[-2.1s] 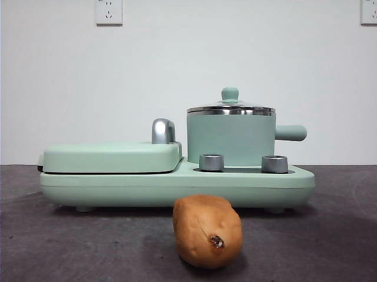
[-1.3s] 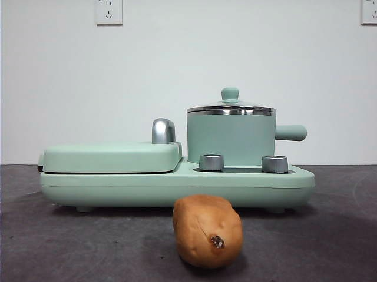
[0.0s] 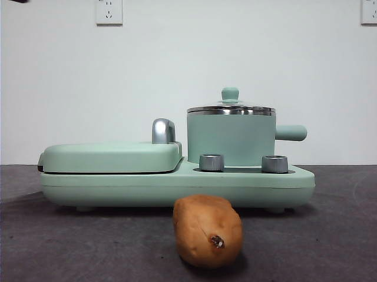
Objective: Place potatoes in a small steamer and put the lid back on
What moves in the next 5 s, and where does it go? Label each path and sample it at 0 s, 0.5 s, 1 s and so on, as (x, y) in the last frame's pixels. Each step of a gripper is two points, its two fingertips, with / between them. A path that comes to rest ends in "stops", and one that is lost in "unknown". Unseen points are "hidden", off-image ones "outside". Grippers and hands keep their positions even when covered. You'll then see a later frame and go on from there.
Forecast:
glass lid with green knob: (231, 103) (231, 103) (231, 103) (231, 103) (231, 103) (231, 103) (231, 103) (232, 103) (224, 89) (196, 65) (165, 60)
left gripper: (28, 1)/(47, 0) (62, 18)/(86, 0) (116, 34)/(147, 0) (179, 52)/(216, 22) (211, 76)/(247, 55) (223, 96)/(255, 87) (223, 99)/(248, 93) (224, 98)/(241, 95) (215, 80)/(232, 76) (189, 54)/(206, 50) (158, 49)/(175, 46)

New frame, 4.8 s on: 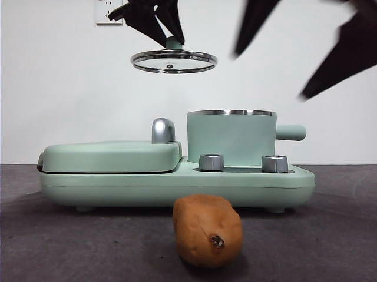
glass lid with green knob: (174, 59) (153, 62) (143, 63) (135, 65) (133, 65) (133, 65) (133, 65) (139, 65) (151, 63) (174, 59) (203, 59)
brown potato: (207, 231) (207, 226) (204, 205) (200, 121) (224, 63) (226, 113) hidden hidden hidden hidden hidden
left gripper: (167, 48)/(184, 44) (147, 52)/(163, 49) (137, 53)/(153, 51) (130, 55)/(145, 52) (128, 55)/(143, 53) (128, 55)/(143, 53) (128, 55)/(143, 53) (133, 54)/(149, 52) (145, 52)/(161, 50) (167, 48)/(184, 44) (195, 47)/(212, 43)
right gripper: (235, 56)/(302, 98) (163, 138)/(240, 162) (170, 179)/(232, 179) (176, 132)/(223, 120) (210, 69)/(243, 62) (213, 115)/(241, 112) (208, 115)/(245, 115) (227, 70)/(270, 75) outside outside outside

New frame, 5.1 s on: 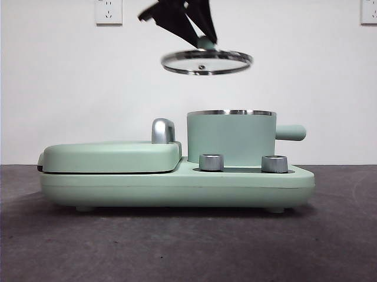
glass lid with green knob: (207, 59) (227, 77) (230, 95) (230, 102) stops
left gripper: (199, 48)/(216, 43) (219, 66)/(237, 62) (223, 85)/(240, 81) (223, 93)/(240, 91) (223, 93)/(240, 91) (223, 96)/(240, 93) (224, 96)/(241, 93) (224, 94)/(241, 91) (223, 91)/(240, 88) (223, 91)/(240, 88) (224, 96)/(241, 93)

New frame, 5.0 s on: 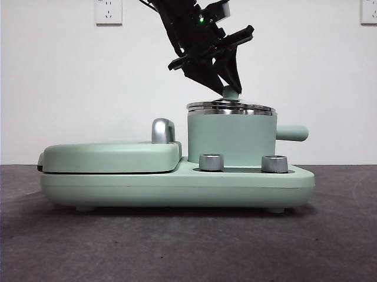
left gripper: (224, 96)/(241, 93) (226, 95)/(243, 93) (224, 96)/(243, 93) (212, 100)/(254, 86) outside outside outside outside outside outside outside

